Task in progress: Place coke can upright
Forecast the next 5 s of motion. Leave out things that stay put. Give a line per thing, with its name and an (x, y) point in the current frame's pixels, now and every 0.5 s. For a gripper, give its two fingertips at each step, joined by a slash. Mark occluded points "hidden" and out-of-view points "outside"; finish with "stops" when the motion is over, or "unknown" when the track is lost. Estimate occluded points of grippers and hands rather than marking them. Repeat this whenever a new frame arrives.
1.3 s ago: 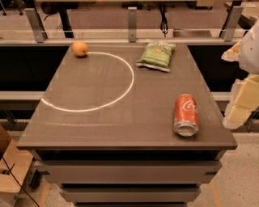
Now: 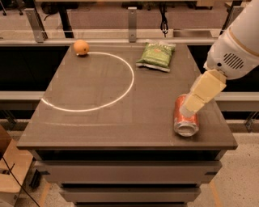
red coke can: (186, 115) (186, 115) (186, 115) (186, 115) (186, 115) (191, 116) (194, 119) (192, 107) (186, 95) (181, 90) (175, 84)
robot gripper: (183, 112)/(195, 87) (177, 111)/(189, 88) (170, 109)/(183, 90) (166, 109)/(180, 93) (166, 114)/(183, 98) (171, 117)/(190, 103) (175, 116)/(191, 105) (173, 102)/(188, 92) (168, 87)/(179, 76) (163, 82)/(174, 69) (159, 76)/(169, 62)

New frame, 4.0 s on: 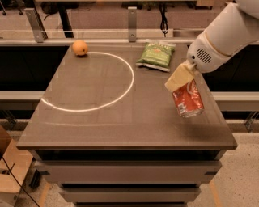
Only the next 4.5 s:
red coke can: (186, 95) (181, 90) (175, 84) (171, 82) (167, 83) (164, 82) (161, 82) (159, 83) (160, 87) (161, 90)
robot gripper: (168, 87)/(179, 76) (163, 82)/(174, 69) (159, 76)/(169, 62) (154, 74)/(164, 57) (152, 77)/(159, 57) (150, 80)/(156, 56) (149, 83)/(154, 57) (148, 85)/(153, 59) (150, 87)/(155, 62) (150, 90)/(157, 65)

